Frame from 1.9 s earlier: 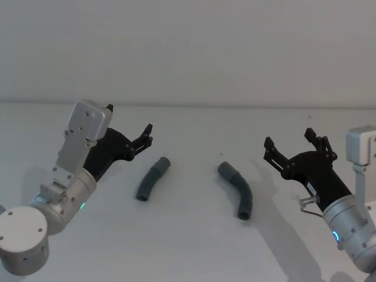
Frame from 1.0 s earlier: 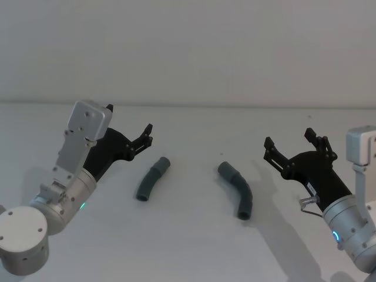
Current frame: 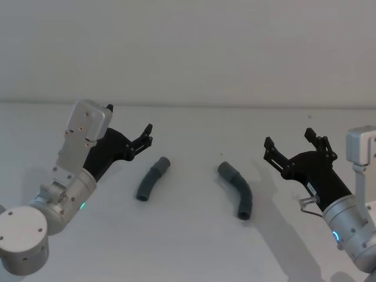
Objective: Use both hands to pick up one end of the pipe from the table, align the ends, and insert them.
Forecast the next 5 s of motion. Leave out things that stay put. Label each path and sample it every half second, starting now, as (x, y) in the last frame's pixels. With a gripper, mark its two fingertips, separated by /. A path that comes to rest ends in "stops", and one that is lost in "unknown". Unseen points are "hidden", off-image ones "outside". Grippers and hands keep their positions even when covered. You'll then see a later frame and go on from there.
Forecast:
robot's left gripper: (113, 107)/(150, 127) (113, 107)/(150, 127) (113, 106)/(150, 127) (116, 103)/(147, 125) (123, 109)/(149, 130) (133, 128)/(159, 146) (137, 142)/(163, 160) (145, 146)/(170, 166) (152, 151)/(177, 171) (147, 154)/(174, 173) (147, 156)/(174, 174)
robot's right gripper: (268, 138)/(308, 128) (268, 138)/(308, 129) (267, 137)/(306, 127) (246, 133)/(285, 119) (231, 142)/(266, 124) (236, 162)/(268, 145) (229, 174)/(260, 157) (222, 174)/(253, 157) (220, 177)/(251, 160) (220, 181)/(250, 164) (220, 183)/(251, 165)

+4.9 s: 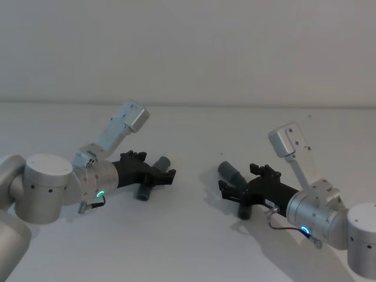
gray bent pipe with translucent connector: (153, 177) (153, 177) (153, 177) (153, 177) (153, 177) (153, 177) (153, 177) (153, 177) (154, 168) (156, 158) (163, 147)
gray bent pipe with wide socket: (240, 188) (240, 188) (240, 188) (240, 188) (240, 188) (240, 188) (239, 189) (239, 189) (238, 179) (238, 169) (240, 153)
robot's left gripper: (146, 156)/(173, 174) (148, 158)/(174, 177) (148, 160)/(174, 178) (148, 160)/(174, 179) (148, 160)/(174, 178) (148, 160)/(174, 179) (152, 162)/(171, 176) (156, 166)/(166, 173) (156, 163)/(166, 170) (164, 147)/(173, 157) (176, 137)/(182, 150)
robot's right gripper: (220, 182)/(250, 165) (221, 184)/(251, 166) (220, 186)/(250, 170) (220, 188)/(250, 172) (221, 185)/(248, 171) (227, 181)/(242, 173) (232, 178)/(238, 175) (233, 178)/(238, 175) (233, 175)/(238, 172) (231, 159)/(236, 155) (231, 143)/(235, 138)

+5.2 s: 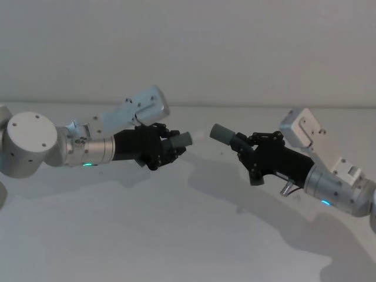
gray bent pipe with wide socket: (242, 149) (257, 154) (268, 163) (260, 164) (250, 160) (244, 157) (241, 156) (242, 154) (243, 153) (240, 154) (238, 153)
robot's right gripper: (233, 141)/(237, 136) (248, 143)/(251, 137) (257, 158)/(259, 151) (247, 158)/(249, 151) (237, 154)/(239, 148) (231, 152)/(234, 145) (227, 151)/(229, 144) (230, 148)/(232, 142) (230, 147)/(233, 141) (227, 149)/(229, 143) (224, 147)/(226, 141)

